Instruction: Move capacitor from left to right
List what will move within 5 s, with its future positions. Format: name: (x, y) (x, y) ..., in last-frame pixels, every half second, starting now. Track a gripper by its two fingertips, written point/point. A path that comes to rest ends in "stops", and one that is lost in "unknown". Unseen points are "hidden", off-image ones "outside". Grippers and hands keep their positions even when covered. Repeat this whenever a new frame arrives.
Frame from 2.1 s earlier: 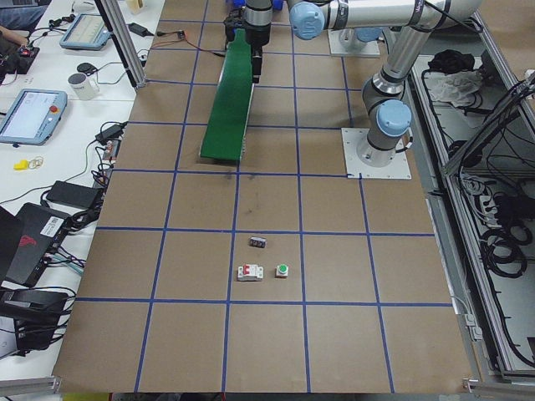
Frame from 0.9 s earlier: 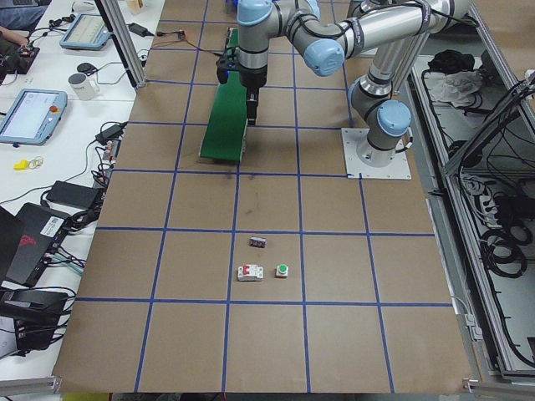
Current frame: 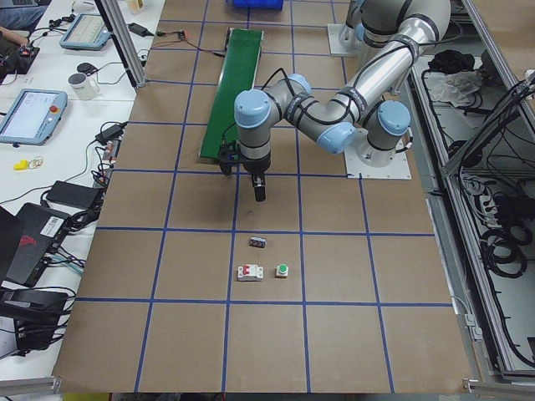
dark cylindrical capacitor: (257, 242) (257, 242) (257, 242) (257, 242) (258, 243) (258, 243) (258, 241) (246, 214) (227, 174) (210, 140) (205, 139)
robot's left gripper: (261, 200)/(257, 177) (262, 234)/(259, 209) (264, 247)/(264, 223) (265, 249)/(266, 224) (266, 250)/(267, 226) (265, 250)/(268, 228) (267, 245)/(268, 234) (255, 227)/(257, 218) (228, 176)/(231, 168) (215, 148)/(217, 141) (211, 146)/(213, 139)
robot's right gripper: outside outside outside outside outside outside outside outside outside (255, 3)/outside (254, 7)/outside

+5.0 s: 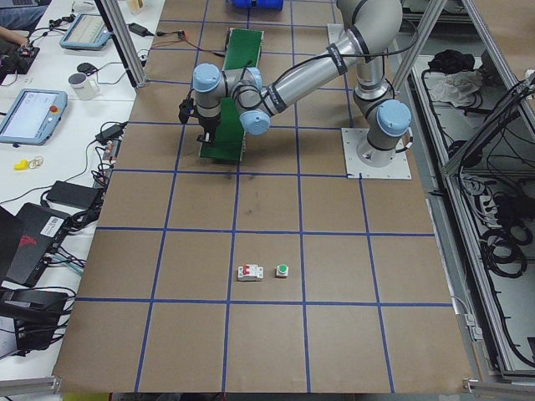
dark cylindrical capacitor: (205, 139) (210, 140) (216, 141) (219, 137) (221, 128) (223, 120) (225, 112) (227, 104) (229, 97) (230, 89) (232, 82)
robot's left gripper: (212, 147)/(213, 140) (219, 149)/(220, 142) (224, 148)/(224, 141) (225, 136)/(225, 118) (228, 100)/(230, 82) (233, 95)/(235, 76) stops
robot's right gripper: (254, 7)/outside (254, 10)/outside (254, 10)/outside (254, 11)/outside (248, 19)/(249, 8) (242, 32)/(244, 24) (243, 35)/(244, 29) (242, 39)/(243, 33) stops

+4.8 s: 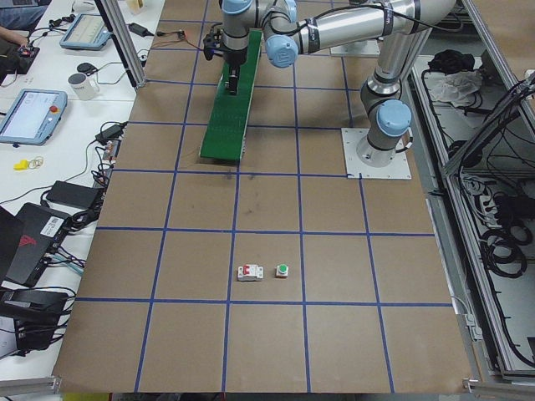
dark cylindrical capacitor: (232, 85) (233, 78) (234, 74) hidden hidden hidden hidden hidden hidden hidden hidden
robot's right gripper: (241, 41)/(243, 35) (241, 41)/(243, 36) (242, 42)/(243, 36) (244, 45)/(244, 38) (243, 47)/(244, 40) (242, 51)/(244, 43) (243, 51)/(244, 42) (244, 48)/(244, 44) (240, 22)/(240, 18) outside outside

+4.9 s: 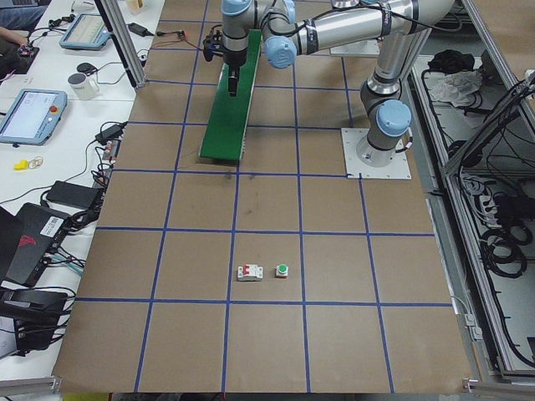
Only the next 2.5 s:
robot's left gripper: (234, 96)/(236, 78) (235, 94)/(237, 76) (240, 88)/(241, 70) stops

